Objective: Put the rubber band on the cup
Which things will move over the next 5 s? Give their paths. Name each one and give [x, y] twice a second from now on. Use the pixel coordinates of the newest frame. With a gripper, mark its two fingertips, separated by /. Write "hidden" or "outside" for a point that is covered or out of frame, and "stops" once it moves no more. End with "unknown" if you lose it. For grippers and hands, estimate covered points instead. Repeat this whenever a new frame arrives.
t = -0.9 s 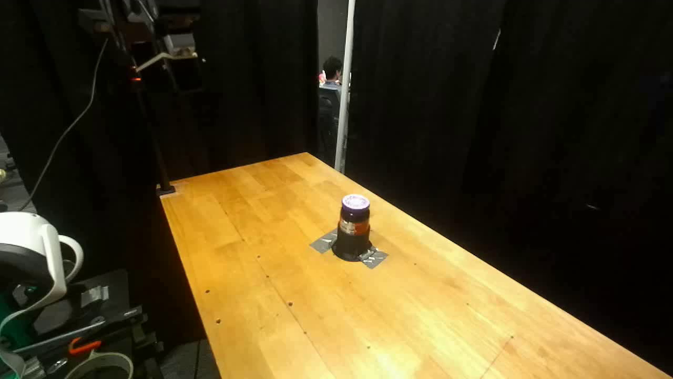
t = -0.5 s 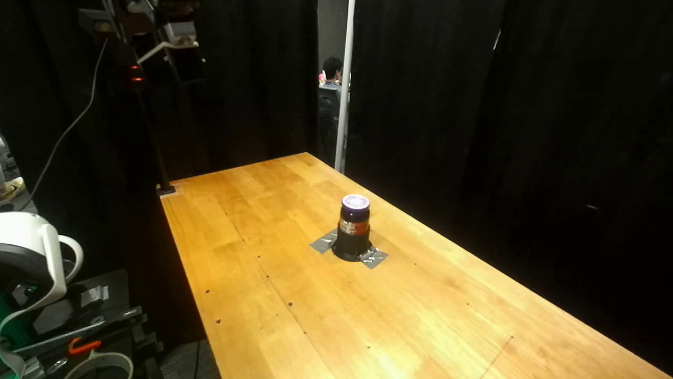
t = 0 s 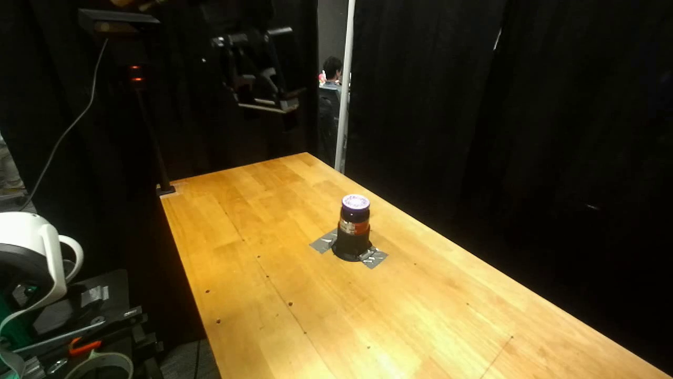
thin rubber band: [264, 106] [319, 144] [344, 172] [357, 189] [356, 196] [355, 204] [355, 203] [347, 207] [337, 214] [339, 215] [351, 214]
gripper: [292, 129]/[255, 120] [340, 165]/[307, 150] [360, 192]/[331, 176] [372, 204]/[345, 190] [378, 210]/[350, 199] [369, 218]/[341, 207] [368, 216]/[340, 205] [360, 220]/[333, 208] [344, 226]/[324, 215] [331, 225]/[326, 221] [341, 223]/[335, 219]

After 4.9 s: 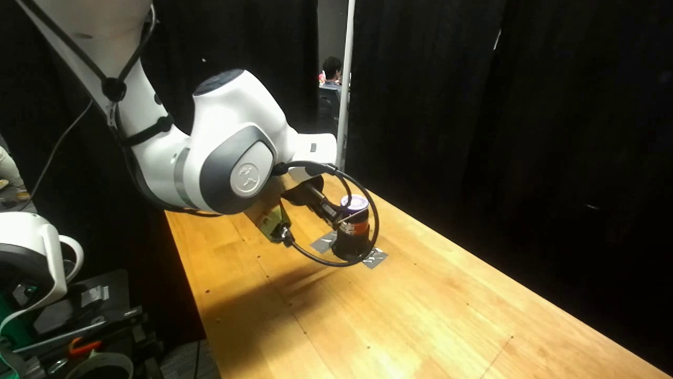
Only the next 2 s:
gripper: [335, 225]/[329, 221] [317, 212]/[311, 209] [292, 214]/[287, 211] [314, 234]/[302, 227] [322, 255]/[297, 239]

